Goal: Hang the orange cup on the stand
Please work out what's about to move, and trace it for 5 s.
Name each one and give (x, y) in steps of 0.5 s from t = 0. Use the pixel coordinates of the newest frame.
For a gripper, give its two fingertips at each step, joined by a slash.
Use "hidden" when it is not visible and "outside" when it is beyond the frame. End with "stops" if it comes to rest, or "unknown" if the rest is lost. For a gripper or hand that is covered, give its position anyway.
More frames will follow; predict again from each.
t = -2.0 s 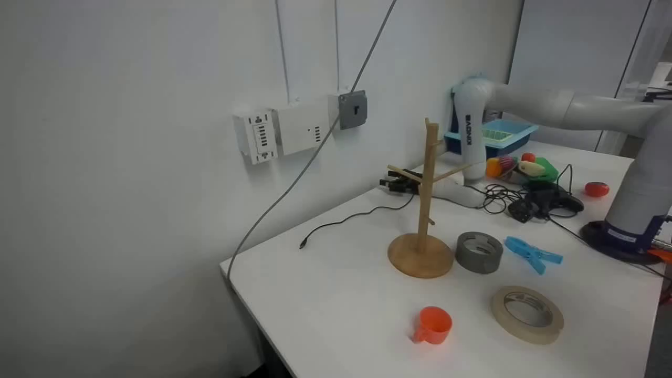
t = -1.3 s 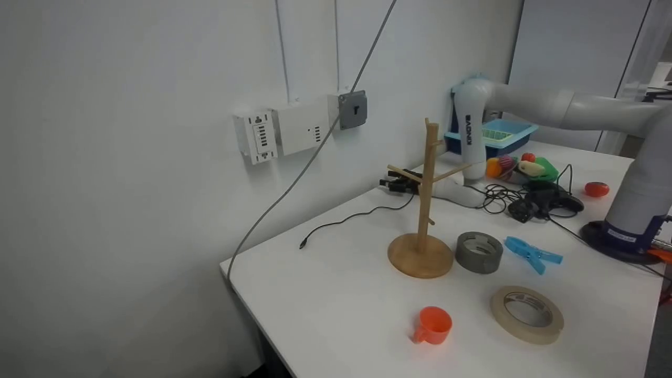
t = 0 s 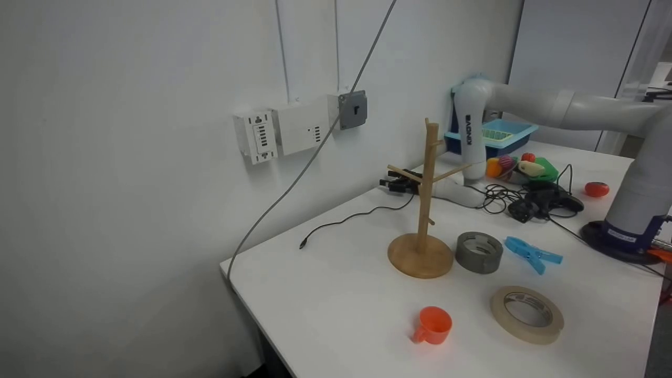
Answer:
gripper: outside outside outside outside/(613, 227) (641, 200)/(562, 231) (541, 239)/(469, 248) (509, 252)/(444, 252) (512, 266)/(449, 269) (518, 289)/(465, 300) (507, 290)/(457, 300) (488, 287)/(446, 299)

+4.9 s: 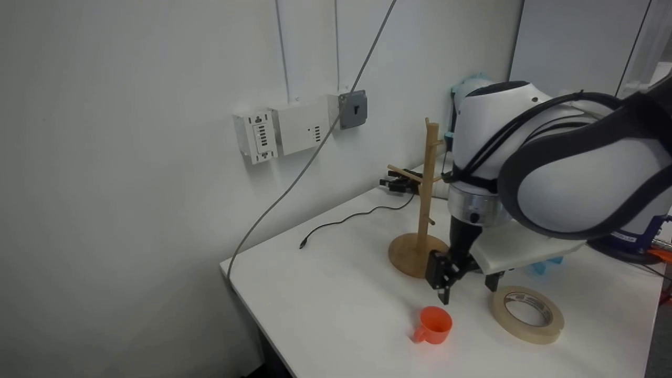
orange cup: (433, 325) (433, 325) (433, 325) (433, 322) (432, 312) (451, 303) (465, 299) (468, 297) (492, 282) (534, 261) (554, 231)
gripper: (489, 287)/(446, 299) (485, 292)/(448, 308) (476, 299)/(439, 315) (460, 306)/(439, 314) (448, 306)/(446, 306) (464, 299)/(462, 300) (484, 289)/(481, 290) (484, 291)/(481, 292) (504, 274)/(502, 275) (553, 254)/(551, 255) (570, 222)/(569, 223)

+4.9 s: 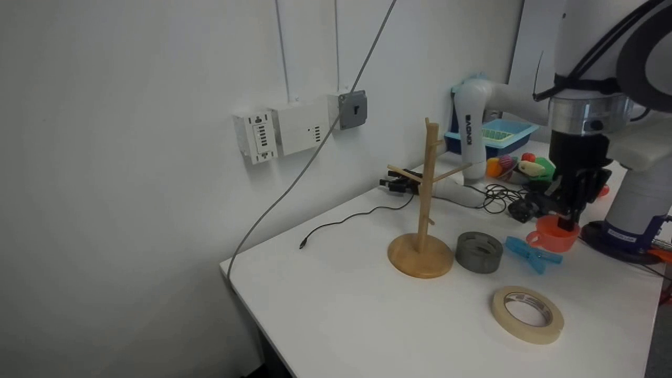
orange cup: (554, 234) (548, 214) (522, 197) (520, 190) (519, 183) (502, 165) (487, 160) (480, 160) (477, 149) (472, 145) (463, 146)
gripper: (569, 225)/(567, 226) (562, 209)/(560, 210) (536, 194)/(534, 194) (532, 192)/(530, 192) (534, 182)/(532, 182) (522, 161)/(520, 160) (497, 158)/(494, 158) (497, 159)/(495, 159) (495, 149)/(493, 149) (490, 145)/(487, 144) (481, 147)/(478, 147)

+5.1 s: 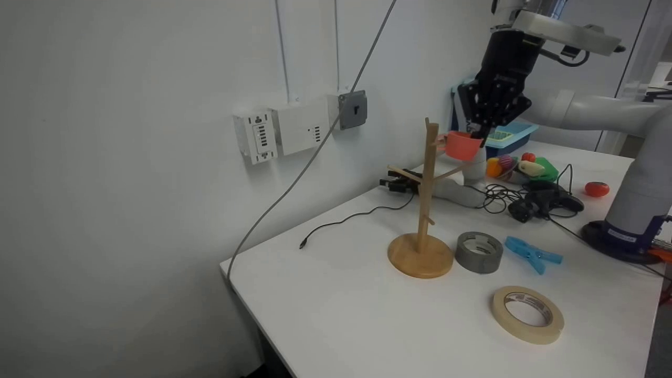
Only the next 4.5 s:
orange cup: (461, 146) (457, 147) (449, 150) (436, 158) (432, 162) stops
gripper: (479, 147)/(477, 146) (474, 148)/(472, 147) (474, 147)/(469, 146) (487, 143)/(456, 136) (498, 125)/(455, 117) (503, 100)/(462, 92) (517, 94)/(478, 85) (547, 95)/(510, 84) (554, 96)/(517, 84) (554, 96)/(517, 84)

